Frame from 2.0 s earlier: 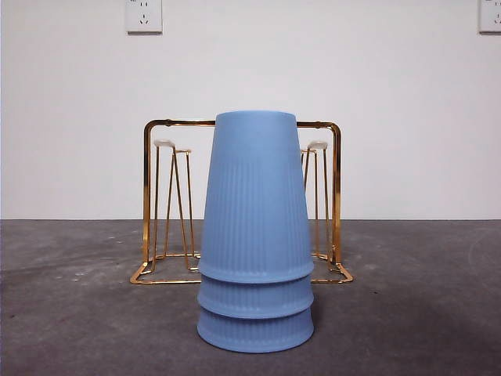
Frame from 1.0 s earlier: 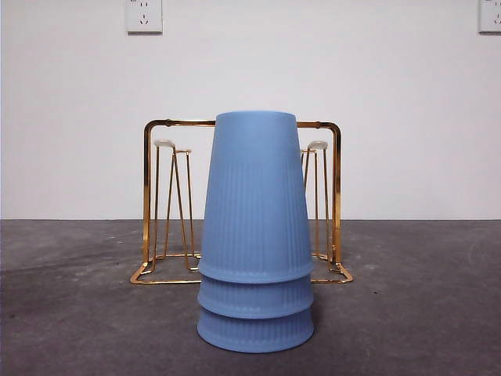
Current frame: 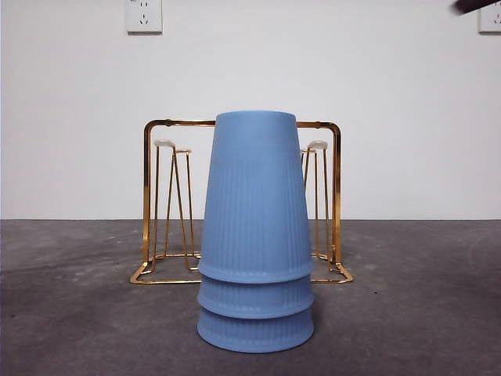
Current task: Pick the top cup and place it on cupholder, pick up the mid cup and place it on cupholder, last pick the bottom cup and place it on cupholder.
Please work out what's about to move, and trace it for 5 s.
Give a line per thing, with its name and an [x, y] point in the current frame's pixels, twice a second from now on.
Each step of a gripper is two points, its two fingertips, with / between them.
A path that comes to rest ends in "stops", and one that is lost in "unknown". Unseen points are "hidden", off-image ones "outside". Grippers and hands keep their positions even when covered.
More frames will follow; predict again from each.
blue ribbed cup: [256, 199] [256, 199] [256, 199] [259, 199] [257, 190] [263, 71] [309, 54] [318, 115] [316, 176] [316, 191] [316, 193]
right gripper: [423, 0]/[456, 9] [269, 44]/[322, 79] [212, 106]/[285, 132] [221, 137]/[289, 146] [220, 129]/[288, 135] [228, 14]/[297, 31] [279, 4]/[337, 15] [286, 77]/[337, 78] [283, 138]/[331, 137] [288, 109]/[340, 117] [349, 42]/[397, 61]

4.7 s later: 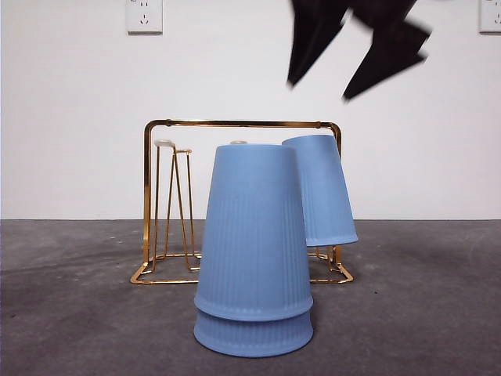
blue ribbed cup: [254, 236] [254, 236] [254, 236] [254, 236] [257, 208] [231, 89] [169, 35] [159, 79] [151, 127] [155, 182] [157, 193]
left gripper: outside outside outside [309, 167]/[225, 172] [300, 138]/[226, 144] [257, 29]/[186, 33] [189, 0]/[124, 0] [183, 39]/[123, 39] [180, 80]/[124, 79] [186, 138]/[133, 136] [177, 99]/[122, 109]
right gripper: [291, 84]/[346, 98] [401, 5]/[442, 28] outside outside outside outside outside outside outside outside outside

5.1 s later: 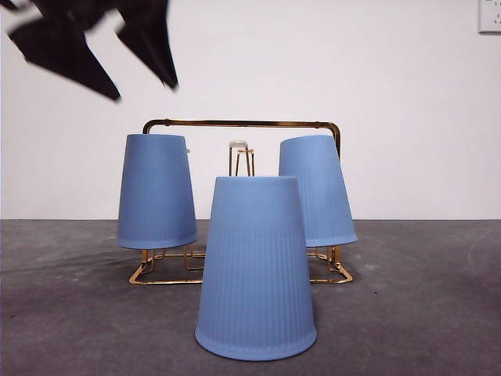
blue ribbed cup: [256, 271] [256, 271] [256, 271] [256, 271] [252, 233] [248, 58] [236, 103] [239, 172] [240, 193] stops
left gripper: [175, 86]/[118, 99] [82, 5]/[25, 10] outside outside outside outside outside outside outside outside outside
right gripper: outside [337, 0]/[377, 56] [233, 112]/[307, 153] [209, 202]/[295, 220] [221, 172]/[294, 182] [225, 10]/[285, 24] [211, 65]/[264, 73] [211, 137]/[263, 140] [212, 125]/[263, 132] [316, 56]/[361, 73] [403, 0]/[441, 16]

